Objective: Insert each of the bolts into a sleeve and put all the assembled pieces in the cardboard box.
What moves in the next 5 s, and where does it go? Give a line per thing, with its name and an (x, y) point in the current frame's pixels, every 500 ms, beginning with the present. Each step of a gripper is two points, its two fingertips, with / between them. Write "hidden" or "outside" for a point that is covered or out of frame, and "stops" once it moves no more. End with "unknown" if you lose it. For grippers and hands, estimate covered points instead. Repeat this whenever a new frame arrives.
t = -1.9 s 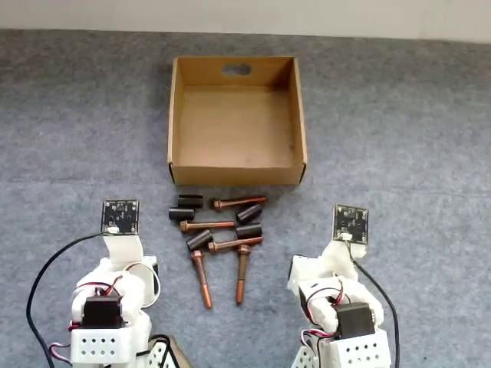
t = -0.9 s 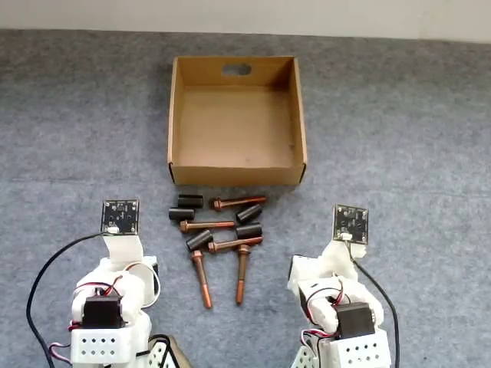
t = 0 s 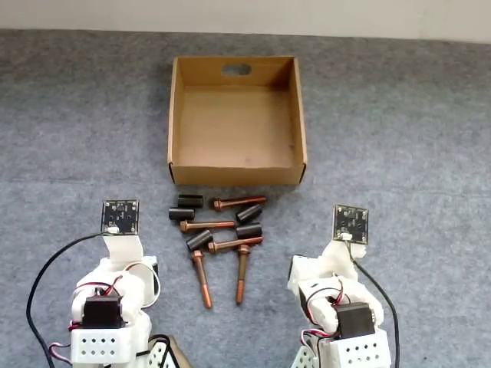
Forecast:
copper bolt: (242, 274) (242, 274) (242, 274) (242, 274) (242, 274) (242, 274) (249, 272) (256, 271) (255, 271) stops
right gripper: (309, 262)/(315, 263) (292, 195)/(298, 193) (278, 206)/(298, 197) (263, 218)/(282, 207) (248, 231)/(267, 217) (244, 240)/(261, 222) (244, 240)/(257, 223) (247, 235)/(255, 222) (252, 231)/(260, 219) (280, 218)/(290, 208) (311, 241)/(324, 233)

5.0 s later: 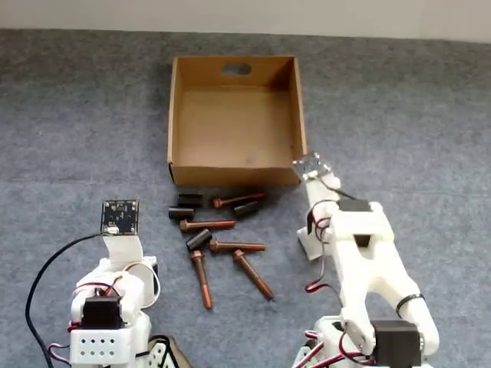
left gripper: (127, 265)/(134, 265) (127, 265)/(134, 265) (127, 265)/(134, 265) (127, 265)/(134, 265) (89, 238)/(97, 237) (31, 183)/(52, 175) (66, 200)/(90, 193) (125, 236)/(149, 232) (184, 271)/(209, 271) (182, 275)/(205, 273) (186, 272)/(197, 272)
right gripper: (311, 241)/(324, 233) (311, 244)/(324, 236) (310, 232)/(323, 226) (304, 227)/(319, 225) stops

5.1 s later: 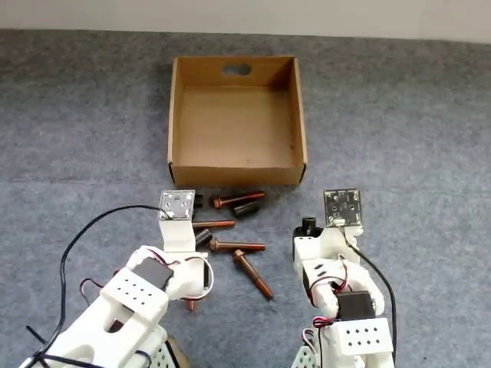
black sleeve: (308, 226) (308, 226) (308, 226) (308, 226) (308, 226) (306, 227) (264, 215) (238, 202) (238, 193) (239, 184) (240, 182)
copper bolt: (191, 281) hidden hidden hidden (87, 248) (84, 238) hidden hidden hidden (218, 130) (220, 135)
left gripper: (186, 271)/(196, 271) (132, 243)/(141, 245) (94, 239)/(103, 239) (87, 236)/(96, 237) (84, 236)/(94, 238) (81, 227)/(90, 229) (73, 200)/(83, 200) (99, 172)/(111, 170) (149, 150)/(165, 148) (199, 128)/(220, 126) (211, 128)/(232, 126)
right gripper: (301, 228)/(316, 228) (301, 228)/(316, 228) (301, 228)/(316, 228) (301, 228)/(316, 228) (301, 228)/(316, 228) (298, 229)/(314, 228) (255, 218)/(272, 213) (227, 206)/(245, 196) (227, 197)/(246, 187) (228, 188)/(248, 177) (229, 186)/(248, 175)

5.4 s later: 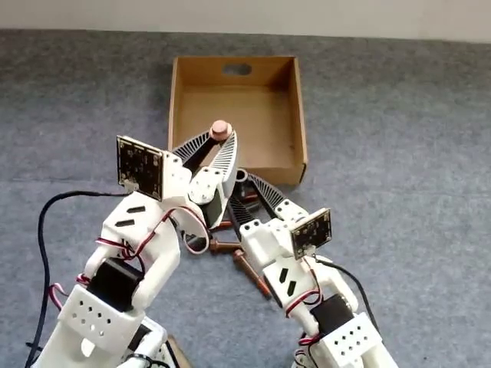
black sleeve: (241, 182) hidden hidden hidden hidden hidden hidden hidden (241, 185) (247, 181) (255, 166)
copper bolt: (222, 140) (230, 144) (235, 148) (235, 153) (234, 159) (236, 161) (239, 167) (240, 180) (243, 187) (250, 181) (258, 168)
left gripper: (213, 132)/(234, 131) (221, 134)/(243, 135) (226, 137)/(248, 139) (226, 142)/(247, 145) (225, 148)/(246, 151) (226, 152)/(246, 156) (222, 158)/(240, 163) (203, 171)/(221, 175) (181, 190)/(197, 194) (155, 220)/(167, 222) (134, 244)/(143, 246)
right gripper: (229, 186)/(249, 175) (229, 186)/(249, 175) (229, 186)/(248, 175) (228, 187)/(248, 175) (227, 188)/(247, 176) (227, 188)/(246, 177) (228, 187)/(248, 177) (227, 186)/(248, 177) (229, 184)/(250, 176) (235, 179)/(257, 172) (243, 165)/(265, 160)

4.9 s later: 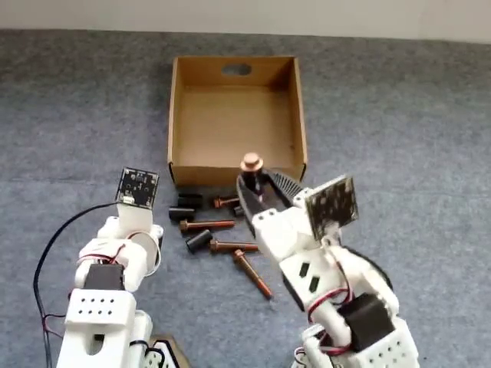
black sleeve: (252, 178) (262, 124) hidden hidden hidden hidden hidden hidden (287, 151) hidden hidden
copper bolt: (255, 177) (265, 133) (258, 120) (264, 124) (263, 132) (262, 140) (261, 147) (273, 145) (285, 144) hidden hidden
left gripper: (134, 244)/(143, 245) (134, 246)/(143, 248) (134, 246)/(143, 248) (134, 246)/(143, 248) (133, 246)/(142, 248) (132, 247)/(141, 248) (130, 247)/(140, 248) (130, 247)/(140, 248) (130, 247)/(140, 248) (124, 247)/(133, 248) (115, 247)/(125, 247)
right gripper: (240, 176)/(262, 169) (252, 128)/(271, 123) (249, 114)/(265, 110) (255, 118)/(271, 115) (254, 125)/(271, 122) (253, 133)/(271, 130) (252, 140)/(271, 137) (265, 126)/(286, 124) (279, 111)/(301, 110) (274, 148)/(297, 142) (262, 187)/(284, 176)

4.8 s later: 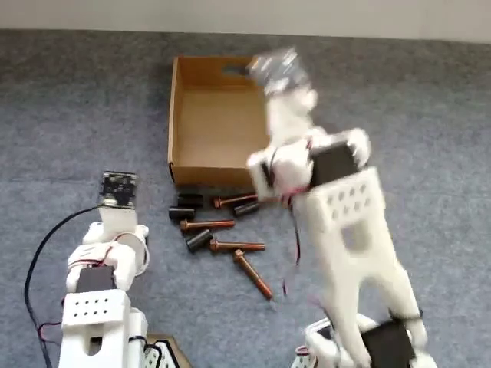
left gripper: (120, 248)/(129, 248) (109, 247)/(118, 246) (98, 246)/(107, 245) stops
right gripper: (269, 177)/(292, 169) (253, 201)/(274, 188) (237, 225)/(255, 208) (241, 222)/(252, 202) (243, 221)/(250, 199) (243, 220)/(249, 200) (245, 221)/(249, 200) (244, 220)/(249, 200) (245, 217)/(248, 202) (252, 215)/(256, 202) (261, 214)/(267, 200)

